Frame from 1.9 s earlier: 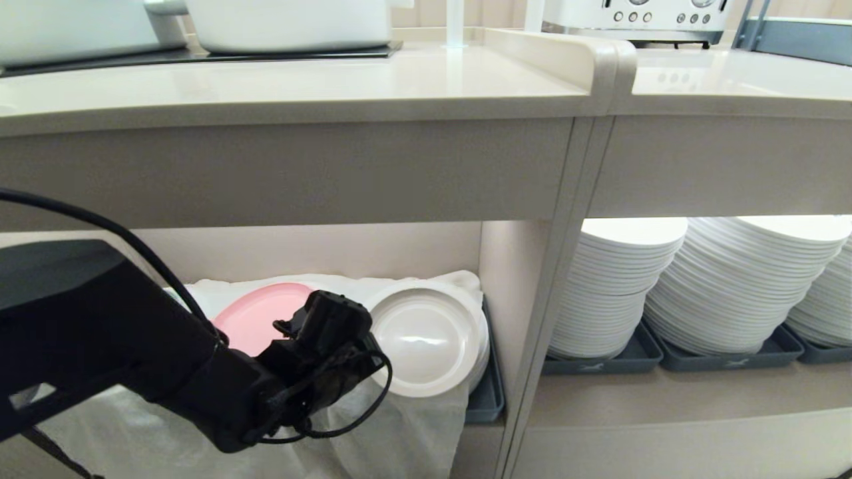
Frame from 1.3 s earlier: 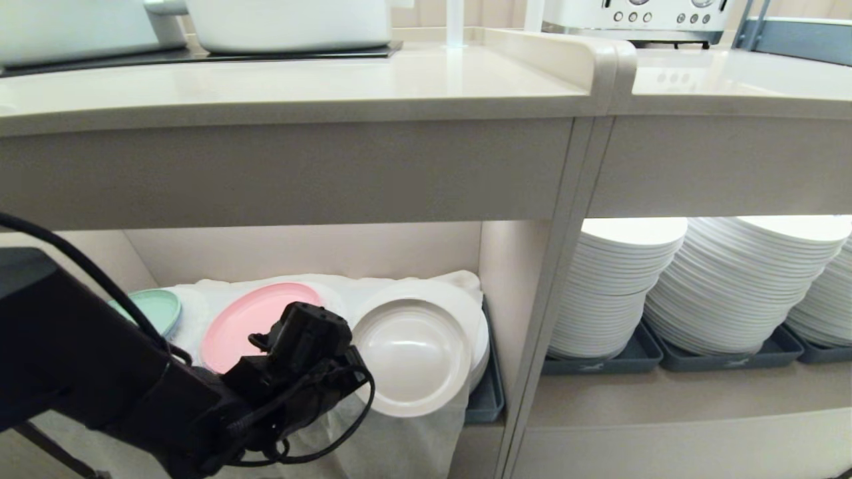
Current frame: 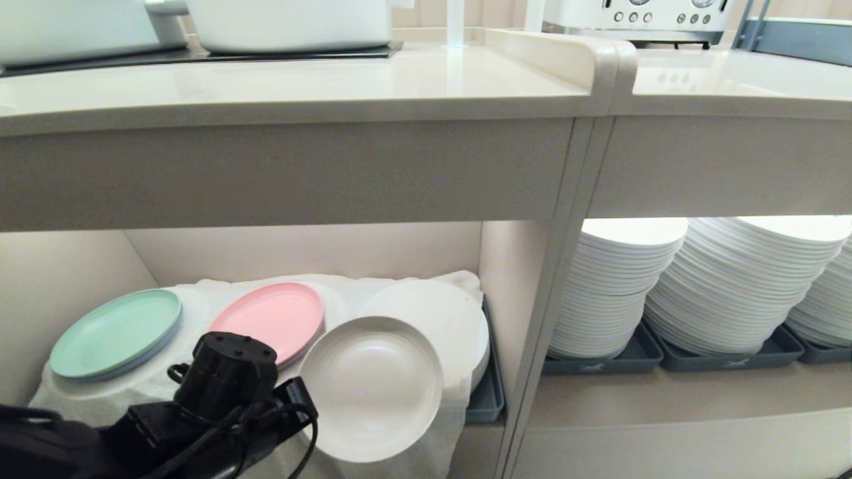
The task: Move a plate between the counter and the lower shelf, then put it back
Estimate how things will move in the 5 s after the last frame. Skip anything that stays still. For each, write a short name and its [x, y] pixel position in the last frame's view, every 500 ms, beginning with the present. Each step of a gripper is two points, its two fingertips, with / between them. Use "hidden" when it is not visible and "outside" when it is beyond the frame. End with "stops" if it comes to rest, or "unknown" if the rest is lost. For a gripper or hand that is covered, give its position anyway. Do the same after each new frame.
beige plate: [370, 389] [345, 417] [319, 446] [305, 463] [296, 472] [287, 478] [280, 478] [273, 478] stops
robot's left gripper: [305, 405]/[307, 403] [268, 430]/[271, 429] [233, 476]/[236, 475] outside outside outside outside outside outside stops

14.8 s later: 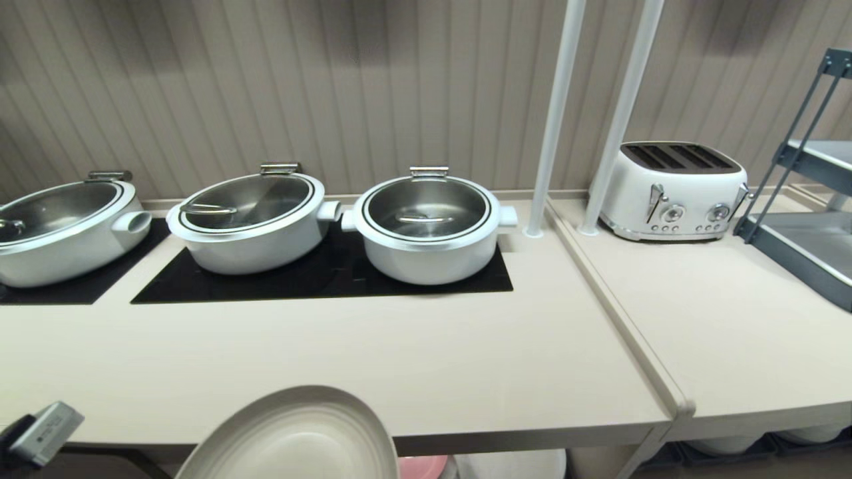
beige plate: [285, 478] [312, 457] [347, 394] [373, 355] [386, 347] [392, 351] [398, 353] stops
robot's left gripper: outside outside/[223, 478] [277, 400]/[279, 398] [311, 361]/[314, 359] [335, 357]/[337, 356] [338, 361]/[340, 360] [344, 364]/[346, 363] [350, 362]/[355, 359] [336, 370]/[370, 351] [328, 371]/[372, 345] [316, 362]/[366, 333]

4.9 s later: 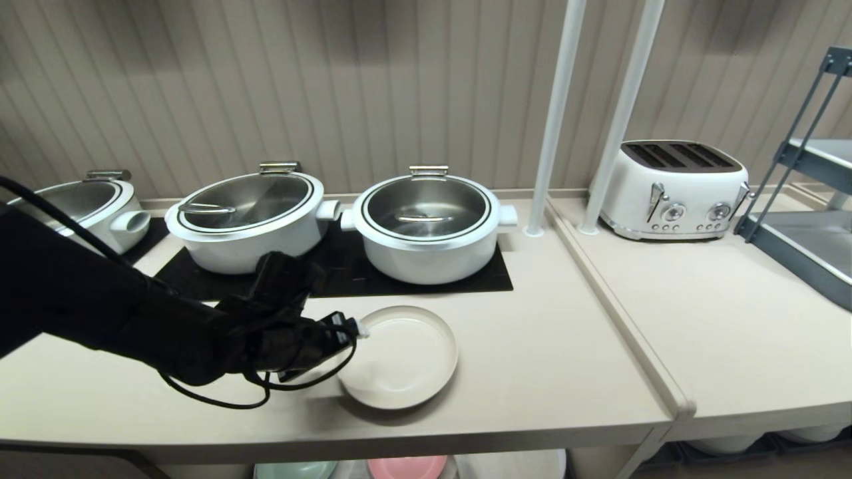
robot's left gripper: [318, 362]/[367, 333] [305, 374]/[358, 342] [305, 378]/[333, 361] [298, 374]/[300, 373] [257, 356]/[259, 355] [218, 367]/[220, 367] [149, 439]/[151, 439] outside outside outside outside

